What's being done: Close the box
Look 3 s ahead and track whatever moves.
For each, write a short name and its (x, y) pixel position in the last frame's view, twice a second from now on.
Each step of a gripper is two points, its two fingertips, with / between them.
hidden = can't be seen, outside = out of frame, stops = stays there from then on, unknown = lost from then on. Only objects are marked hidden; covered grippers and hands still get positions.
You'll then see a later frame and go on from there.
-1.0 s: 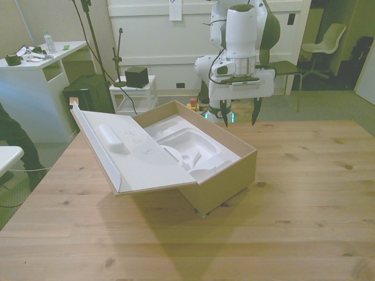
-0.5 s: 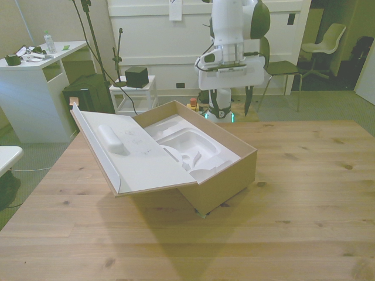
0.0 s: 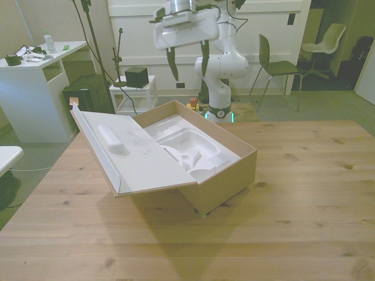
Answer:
brown cardboard box with hinged lid: (169, 155) (169, 155) (169, 155) (169, 155) (176, 150) (184, 146) (191, 142)
gripper: (177, 79)/(201, 76) (120, 65)/(140, 61) (67, 77)/(80, 77) (43, 101)/(52, 105) (51, 133)/(61, 138) (81, 141)/(95, 140) (165, 108)/(193, 98)

